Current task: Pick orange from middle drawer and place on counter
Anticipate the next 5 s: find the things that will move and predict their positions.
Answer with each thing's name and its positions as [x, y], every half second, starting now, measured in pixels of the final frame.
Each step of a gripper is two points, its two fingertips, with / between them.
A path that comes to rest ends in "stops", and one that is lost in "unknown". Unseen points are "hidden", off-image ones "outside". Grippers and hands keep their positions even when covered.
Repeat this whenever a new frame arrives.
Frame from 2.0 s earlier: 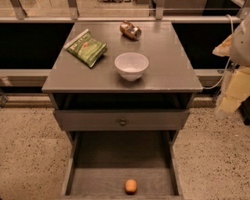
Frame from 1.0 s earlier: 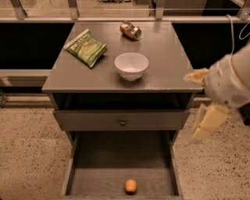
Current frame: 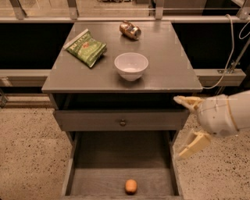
robot gripper: [174, 98]/[178, 158] [166, 109]/[162, 167] [165, 111]/[161, 168] [164, 115]/[159, 169] [161, 121]/[155, 170] [153, 124]/[150, 171] [145, 130]/[146, 177] [140, 135]/[143, 182] [136, 142]/[140, 184] [132, 148]/[138, 186] [129, 155]/[135, 187]

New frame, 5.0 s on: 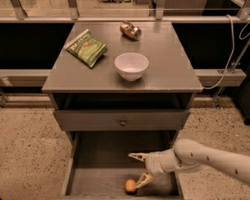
robot gripper: [129, 155]/[135, 187] [127, 162]/[132, 190] [128, 171]/[130, 187] [128, 174]/[130, 186] [128, 173]/[132, 191] [128, 173]/[133, 194] [128, 177]/[130, 191] stops

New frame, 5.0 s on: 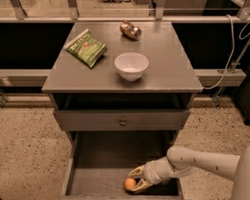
orange: [130, 184] [133, 164] [134, 129] hidden hidden hidden hidden hidden hidden hidden hidden
robot gripper: [128, 177]/[130, 190] [137, 171]/[138, 176] [149, 160]/[149, 162] [150, 157]/[150, 159] [142, 159]/[142, 161] [144, 151]/[141, 166] [149, 139]/[141, 178] [147, 140]/[138, 179] [146, 140]/[137, 179] [146, 142]/[140, 185] [152, 150]/[146, 198]

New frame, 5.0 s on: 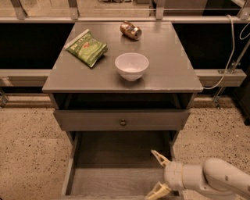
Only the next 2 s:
robot gripper: [152, 150]/[146, 198] [165, 150]/[157, 198] [177, 144]/[167, 198] [187, 135]/[179, 195] [193, 123]/[196, 188]

